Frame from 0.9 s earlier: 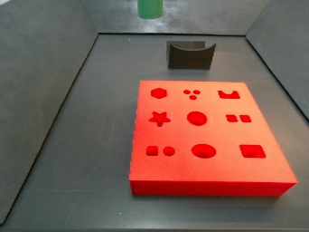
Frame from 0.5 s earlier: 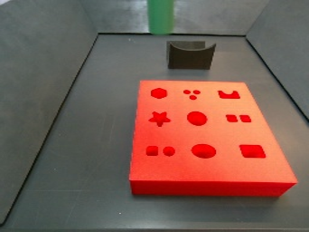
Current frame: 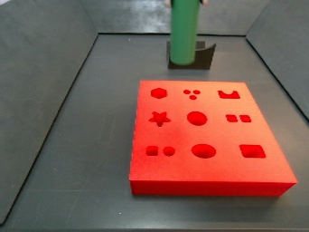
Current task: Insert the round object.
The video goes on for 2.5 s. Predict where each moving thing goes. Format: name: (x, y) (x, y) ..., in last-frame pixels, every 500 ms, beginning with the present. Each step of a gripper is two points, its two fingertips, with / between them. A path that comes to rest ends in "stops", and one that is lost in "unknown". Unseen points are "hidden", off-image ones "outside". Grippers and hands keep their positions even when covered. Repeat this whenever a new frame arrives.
green cylinder: (184, 28) (202, 46) (214, 70) (212, 84) (204, 93) (200, 103)
robot gripper: (170, 6)/(201, 5) (189, 42)/(221, 40) (202, 67)/(231, 65) (201, 81)/(228, 81) (194, 90)/(220, 90) (190, 101)/(215, 102)

